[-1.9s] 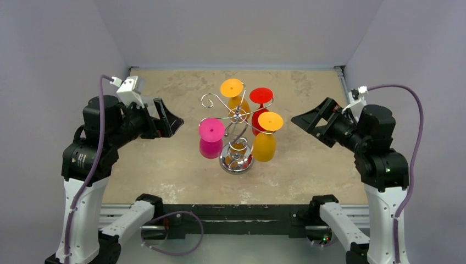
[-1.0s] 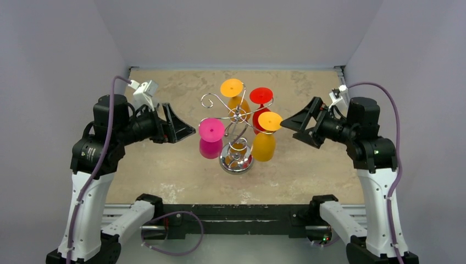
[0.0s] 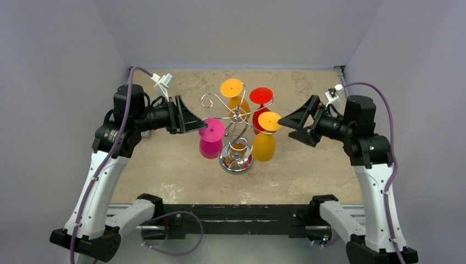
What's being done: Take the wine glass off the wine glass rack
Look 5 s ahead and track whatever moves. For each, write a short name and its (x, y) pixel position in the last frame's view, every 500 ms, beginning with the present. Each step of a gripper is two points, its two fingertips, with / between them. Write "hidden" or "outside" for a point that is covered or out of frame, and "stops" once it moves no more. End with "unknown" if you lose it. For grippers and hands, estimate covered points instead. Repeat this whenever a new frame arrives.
robot's left gripper: (200, 124)/(207, 124) (205, 126)/(208, 126) (206, 128)/(207, 128) (205, 126)/(206, 126) (202, 121)/(204, 120) (197, 113)/(197, 113) (191, 129)/(198, 123) (200, 132)/(204, 127) (201, 130)/(204, 126) (201, 131)/(203, 129) (202, 131)/(202, 130)

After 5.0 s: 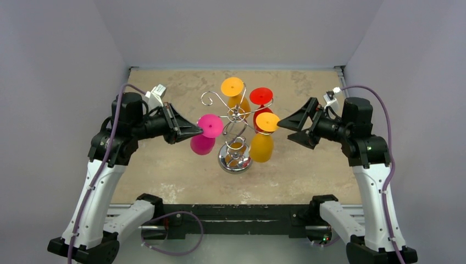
pink wine glass: (206, 135) (207, 136) (200, 136) (199, 133) (200, 131) (202, 128) (204, 126) (208, 126) (213, 126) (215, 131) (216, 135)
robot's left gripper: (202, 131)/(202, 130) (202, 131)/(202, 130) (197, 130)/(197, 130) (195, 127)/(196, 127) (197, 123)/(197, 123) (197, 122)/(197, 121) (200, 118)/(200, 118) (203, 116)/(203, 115) (210, 116)/(210, 116) (208, 122)/(208, 122) (210, 129)/(211, 129)

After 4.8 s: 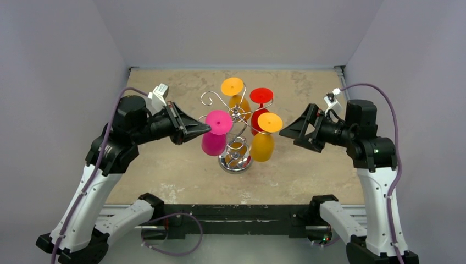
pink wine glass: (216, 133) (216, 139) (209, 140) (201, 136) (205, 100) (207, 58) (202, 30) (198, 29) (202, 26) (208, 27) (215, 31)
robot's left gripper: (210, 128)/(210, 128) (210, 133)/(210, 133) (204, 134)/(205, 134) (188, 135)/(188, 135) (181, 101)/(181, 100) (177, 57)/(176, 56) (158, 42)/(157, 41) (153, 40)/(152, 40) (160, 36)/(159, 35) (158, 37)/(157, 37) (175, 48)/(147, 41)
robot's right gripper: (281, 132)/(294, 141) (282, 132)/(295, 139) (278, 132)/(287, 136) (277, 120)/(279, 124) (277, 78)/(271, 85) (265, 50)/(255, 62) (249, 36)/(237, 48) (262, 22)/(240, 32) (253, 19)/(234, 28) (238, 26)/(235, 28) (246, 25)/(244, 25)

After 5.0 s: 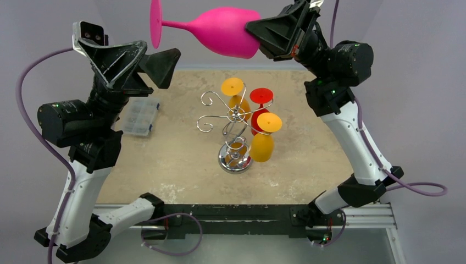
pink wine glass: (214, 31) (221, 31) (228, 32) (242, 32) (295, 29) (321, 52) (319, 93) (312, 127) (310, 138) (311, 132) (312, 126)
robot's left gripper: (176, 49)/(146, 41) (178, 67)/(143, 58) (171, 93)/(148, 88) (167, 111)/(158, 108) (163, 121)/(163, 120) (165, 122)/(171, 121) (165, 128)/(172, 127) (162, 134)/(169, 134) (160, 141)/(168, 140) stops
robot's right gripper: (245, 25)/(243, 26) (243, 28)/(242, 29) (248, 27)/(247, 27) (255, 29)/(255, 29) (297, 26)/(299, 27) (325, 48)/(327, 48) (316, 86)/(317, 87) (306, 121)/(307, 121) (303, 131)/(304, 132) (304, 131)/(305, 132) (306, 120)/(307, 120)

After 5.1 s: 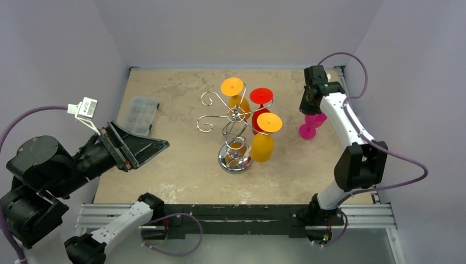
pink wine glass: (312, 123) (310, 115) stops
robot's left gripper: (159, 143)/(168, 141) (151, 146)/(160, 143) (149, 145)/(159, 143) (152, 143)/(164, 140) (155, 145)/(170, 141) (156, 146)/(170, 143) (159, 146)/(173, 143) (162, 146)/(175, 143) (166, 143)/(179, 140) (177, 135)/(189, 129) (179, 135)/(190, 128)
robot's right gripper: (307, 114)/(308, 114) (301, 104)/(307, 106) (294, 95)/(311, 100) (289, 86)/(306, 94) (286, 85)/(300, 96) (279, 86)/(288, 104) (280, 102)/(285, 116) (278, 108)/(283, 120) (277, 114)/(281, 125) (274, 115)/(277, 123) (274, 112)/(278, 119)

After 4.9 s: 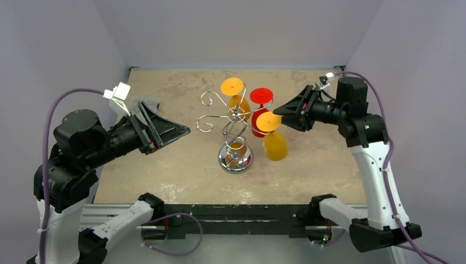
robot's right gripper: (274, 111)/(278, 119) (274, 115)/(277, 121) (274, 119)/(276, 123) (276, 121)/(276, 122) (277, 124)/(277, 124) (277, 125)/(278, 125) (278, 126)/(278, 127) (278, 125)/(278, 126) (279, 119)/(279, 120) (277, 122)/(278, 123) (276, 124)/(276, 125)

